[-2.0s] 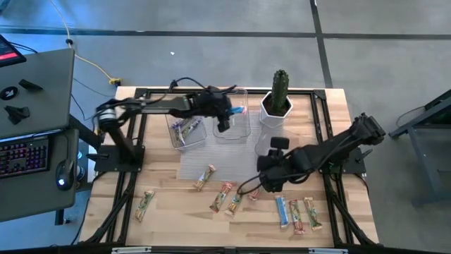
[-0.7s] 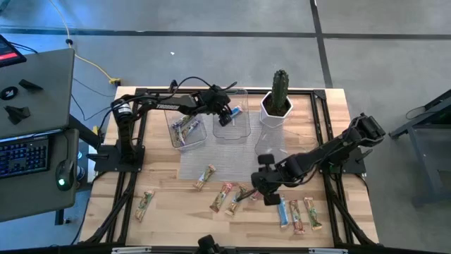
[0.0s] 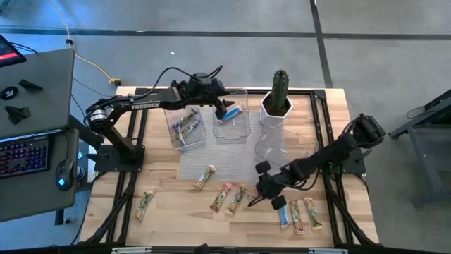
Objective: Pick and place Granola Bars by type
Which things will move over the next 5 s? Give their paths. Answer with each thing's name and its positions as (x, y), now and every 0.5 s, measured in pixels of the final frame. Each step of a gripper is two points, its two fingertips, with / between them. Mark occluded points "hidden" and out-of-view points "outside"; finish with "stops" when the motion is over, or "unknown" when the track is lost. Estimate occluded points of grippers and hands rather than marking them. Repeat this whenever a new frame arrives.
red granola bar: (259, 188) (260, 188) (259, 187) (241, 183) (228, 106) (231, 113) (231, 115) (231, 124) stops
robot's left gripper: (230, 94)/(234, 102) (230, 94)/(234, 102) (230, 94)/(234, 102) (227, 86)/(230, 96) (214, 86)/(216, 96) (210, 96)/(212, 105) (209, 98)/(211, 107) (209, 99)/(211, 107) (206, 106)/(208, 115) stops
robot's right gripper: (259, 192)/(256, 186) (261, 192)/(258, 187) (259, 189)/(259, 188) (239, 181)/(239, 181) (227, 108)/(227, 108) (228, 113)/(228, 113) (229, 118)/(229, 117) (228, 121)/(230, 115) (224, 159)/(222, 152) (225, 202)/(221, 196) (224, 202)/(220, 197)

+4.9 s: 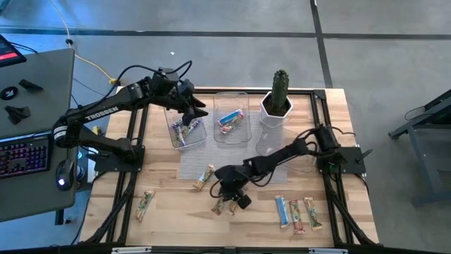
red granola bar: (223, 200) (223, 200) (221, 192) (226, 137) hidden (233, 132) stops
red granola bar: (297, 217) (297, 217) (297, 217) (297, 217) (297, 217) (297, 217) (297, 217) (297, 217) (297, 217) (294, 215) (283, 208)
robot's left gripper: (206, 106)/(208, 114) (206, 106)/(208, 114) (206, 107)/(208, 114) (206, 106)/(208, 114) (205, 107)/(207, 114) (205, 107)/(207, 115) (197, 116)/(200, 123) stops
robot's right gripper: (223, 202)/(219, 196) (224, 202)/(221, 198) (221, 197)/(220, 196) (229, 126)/(229, 126) (237, 124)/(237, 123) (235, 132)/(234, 129) (233, 135)/(232, 130) (268, 175)/(269, 170) (296, 208)/(297, 203) (294, 210)/(295, 206) (283, 203)/(284, 198)

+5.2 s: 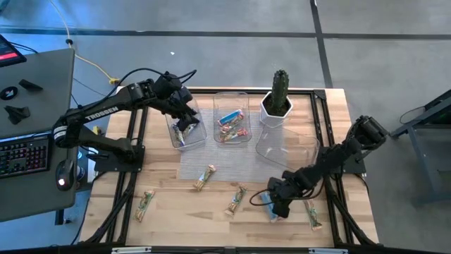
red granola bar: (278, 205) (273, 204) (273, 204) (273, 204) (270, 202) (258, 178) (244, 149) (230, 121) (231, 114) (230, 122) (230, 122)
robot's left gripper: (196, 114)/(199, 122) (196, 114)/(199, 122) (196, 114)/(199, 122) (196, 114)/(199, 122) (196, 114)/(199, 122) (196, 114)/(199, 122) (198, 113)/(201, 120) (198, 113)/(201, 120) (198, 112)/(201, 120) (188, 123)/(192, 129) (160, 162)/(168, 168)
robot's right gripper: (276, 201)/(277, 197) (269, 195)/(269, 195) (269, 196)/(269, 194) (270, 204)/(271, 195) (271, 205)/(272, 196) (269, 200)/(270, 197) (234, 141)/(235, 137) (229, 125)/(229, 121) (230, 118)/(230, 114) (229, 116)/(231, 108) (232, 117)/(234, 109)

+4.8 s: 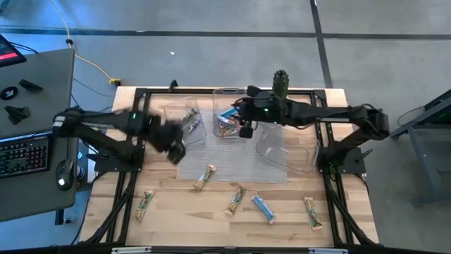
green granola bar: (144, 205) (144, 205) hidden hidden hidden (179, 194) (217, 144) (257, 137) (267, 140) (267, 142) (268, 144)
robot's left gripper: (172, 148)/(179, 155) (153, 180)/(161, 187) (141, 197)/(150, 203) (144, 198)/(153, 204) (149, 200)/(154, 203) (181, 191)/(183, 193) (230, 136)/(231, 139) (262, 138)/(262, 141) (276, 135)/(277, 138) (274, 137)/(275, 139) (272, 141)/(273, 146)
robot's right gripper: (230, 115)/(231, 107) (234, 120)/(235, 112) (236, 124)/(237, 116) (236, 124)/(237, 116) (236, 126)/(236, 118) (249, 150)/(248, 142) (284, 177)/(284, 170) (293, 190)/(292, 181) (292, 191)/(292, 182) (291, 189)/(291, 180) (290, 188)/(290, 179)

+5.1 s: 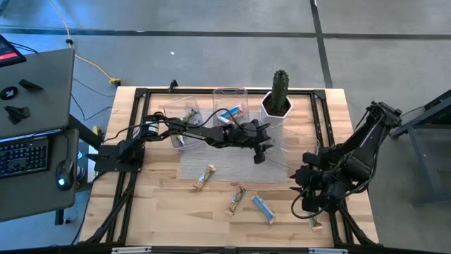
green granola bar: (204, 177) (204, 177) (204, 177) (204, 177) (204, 177) (203, 176) hidden (271, 146) (275, 142) (276, 140) (274, 145)
robot's left gripper: (272, 140)/(273, 146) (274, 121)/(275, 130) (227, 139)/(227, 147) (202, 169)/(205, 177) (203, 170)/(206, 177) (205, 173)/(208, 179) (219, 178)/(220, 182) (264, 147)/(265, 153) (279, 135)/(280, 139) (276, 137)/(277, 141) (276, 138)/(277, 145)
robot's right gripper: (290, 187)/(290, 179) (287, 184)/(287, 175) (273, 182)/(273, 174) (270, 188)/(270, 180) (269, 189)/(269, 181) (268, 188)/(268, 181) (272, 194)/(272, 186) (288, 187)/(289, 179) (292, 193)/(293, 185) stops

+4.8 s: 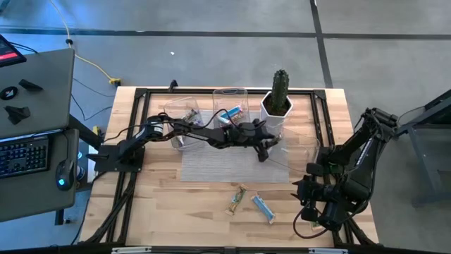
blue-backed granola bar: (264, 209) (264, 209) (264, 209) (264, 209) hidden hidden hidden (288, 152) (289, 150) hidden (292, 150)
green granola bar: (276, 142) (273, 150) stops
robot's left gripper: (276, 138)/(277, 143) (280, 131)/(282, 140) (270, 117)/(271, 129) (252, 110)/(254, 122) (244, 117)/(245, 128) (239, 120)/(240, 131) (239, 120)/(240, 131) (239, 120)/(241, 131) (239, 118)/(240, 129) (237, 119)/(239, 130) (233, 120)/(235, 131)
robot's right gripper: (291, 193)/(292, 184) (291, 192)/(292, 184) (289, 193)/(290, 184) (271, 204)/(271, 193) (260, 216)/(262, 206) (259, 211)/(263, 202) (262, 208)/(264, 202) (271, 184)/(272, 180) (287, 148)/(289, 145) (288, 154)/(292, 149) (290, 176)/(293, 170)

